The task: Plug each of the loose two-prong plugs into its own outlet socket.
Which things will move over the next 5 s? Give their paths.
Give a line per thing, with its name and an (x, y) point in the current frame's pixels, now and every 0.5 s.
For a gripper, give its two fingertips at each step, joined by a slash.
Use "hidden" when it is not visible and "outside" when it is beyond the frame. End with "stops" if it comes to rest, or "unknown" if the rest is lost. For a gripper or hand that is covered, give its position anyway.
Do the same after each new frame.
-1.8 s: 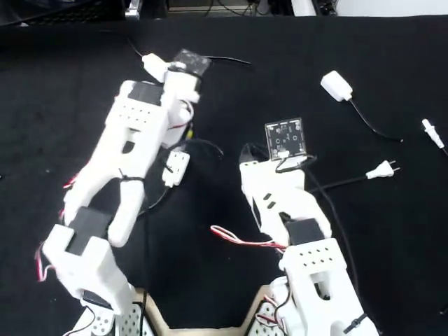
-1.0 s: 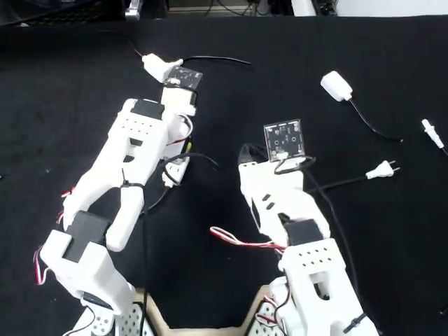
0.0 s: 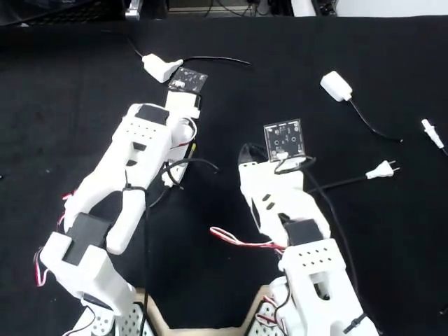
left gripper: (177, 155)/(185, 157) (176, 155)/(184, 156) (174, 154)/(181, 155) (175, 156)/(183, 157) (176, 157)/(183, 158) (175, 158)/(183, 160) (172, 163)/(180, 165) (174, 161)/(182, 163) (193, 146)/(201, 149) (221, 132)/(227, 137) (204, 161)/(211, 166)
right gripper: (245, 145)/(249, 144) (245, 145)/(249, 144) (245, 145)/(249, 144) (245, 145)/(249, 144) (245, 145)/(249, 144) (245, 145)/(249, 144) (245, 145)/(249, 145) (259, 142)/(263, 142) (289, 137)/(294, 136) (283, 141)/(296, 139) (230, 164)/(244, 156)

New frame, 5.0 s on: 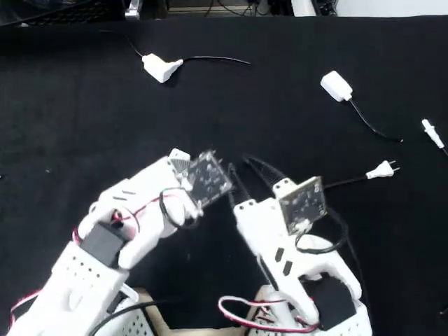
white two-prong plug with black cord: hidden hidden hidden (224, 174) (189, 160) hidden hidden hidden hidden hidden hidden
left gripper: (204, 161)/(211, 166) (208, 164)/(214, 170) (213, 168)/(216, 175) (217, 171)/(218, 179) (182, 166)/(190, 170) (170, 202)/(178, 207) (177, 200)/(185, 205) (180, 196)/(187, 201) (183, 192)/(189, 198) (182, 203)/(188, 208) (179, 214)/(186, 220)
right gripper: (230, 164)/(244, 156) (231, 165)/(244, 157) (232, 166)/(244, 157) (233, 167)/(244, 158) (232, 165)/(243, 159) (230, 165)/(241, 158) (230, 166)/(240, 159) (234, 162)/(245, 155) (238, 158)/(249, 152) (246, 154)/(257, 149) (251, 152)/(262, 148)

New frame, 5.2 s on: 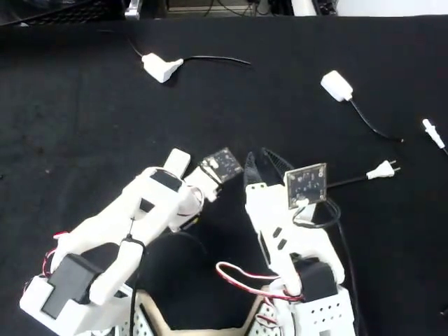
white two-prong plug with black cord: hidden hidden hidden hidden (172, 231) (176, 234) (176, 234) hidden hidden (241, 160) (238, 164)
left gripper: (178, 217)/(185, 223) (177, 220)/(184, 226) (178, 221)/(185, 227) (180, 223)/(187, 232) (171, 225)/(182, 233) (178, 228)/(184, 235) (186, 221)/(191, 227) (210, 181)/(216, 187) (211, 156)/(218, 162) (233, 157)/(242, 164) (236, 158)/(245, 166)
right gripper: (251, 152)/(262, 148) (251, 152)/(262, 148) (251, 152)/(262, 148) (251, 152)/(262, 148) (251, 152)/(262, 148) (251, 152)/(262, 148) (261, 149)/(273, 145) (302, 139)/(316, 138) (313, 136)/(327, 136) (284, 142)/(294, 140) (263, 148)/(269, 145)

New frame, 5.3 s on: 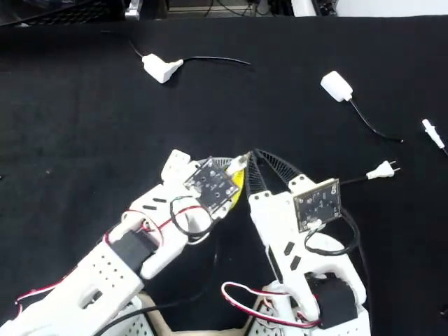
white two-prong plug with black cord: (236, 166) (232, 175) (228, 183) (225, 188) (215, 174) (188, 152) hidden hidden hidden hidden hidden
left gripper: (235, 160)/(244, 167) (233, 168)/(240, 176) (230, 176)/(237, 186) (226, 181)/(233, 189) (216, 164)/(227, 171) (188, 141)/(200, 147) (174, 131)/(184, 134) (149, 134)/(159, 133) (128, 139)/(136, 136) (134, 146)/(141, 142) (133, 151)/(139, 146)
right gripper: (251, 152)/(256, 149) (246, 153)/(251, 151) (242, 154)/(246, 153) (237, 158)/(241, 156) (235, 163)/(240, 161) (234, 163)/(242, 160) (234, 164)/(248, 156) stops

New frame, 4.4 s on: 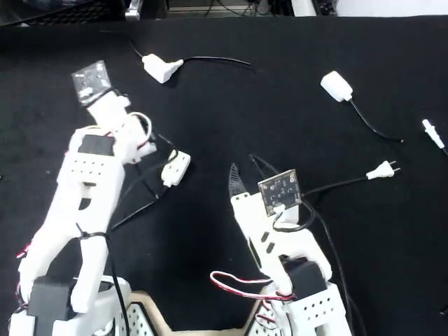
white two-prong plug with black cord: hidden hidden hidden hidden (149, 152) (158, 152) (168, 153) (174, 155) stops
left gripper: (134, 145)/(141, 141) (133, 150)/(139, 145) (132, 155)/(137, 149) (134, 157)/(139, 151) (141, 157)/(146, 150) (153, 156)/(157, 149) (163, 156)/(168, 149) (169, 158)/(174, 151) stops

